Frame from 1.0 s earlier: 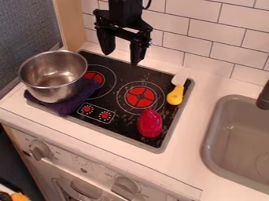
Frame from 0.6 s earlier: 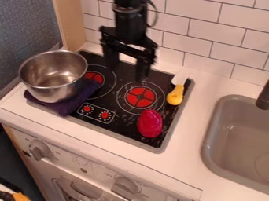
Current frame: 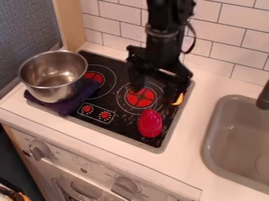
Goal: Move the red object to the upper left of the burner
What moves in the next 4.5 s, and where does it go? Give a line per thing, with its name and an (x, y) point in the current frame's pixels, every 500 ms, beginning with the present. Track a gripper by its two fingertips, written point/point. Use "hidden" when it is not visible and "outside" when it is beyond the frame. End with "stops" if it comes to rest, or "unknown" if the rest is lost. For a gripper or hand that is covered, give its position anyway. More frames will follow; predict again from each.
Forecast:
red plastic toy: (150, 123) (150, 123) (150, 123) (149, 124) (146, 98) (127, 55) (106, 40) (97, 44) (95, 56) (96, 55)
black robot gripper: (136, 91)/(169, 104) (125, 119)/(155, 135) (128, 127)/(157, 142) (134, 123)/(160, 136) (134, 96)/(159, 106) (115, 56)/(139, 62) (94, 42)/(116, 47) (85, 46)/(105, 50) (84, 59)/(103, 63) (82, 55)/(103, 57)

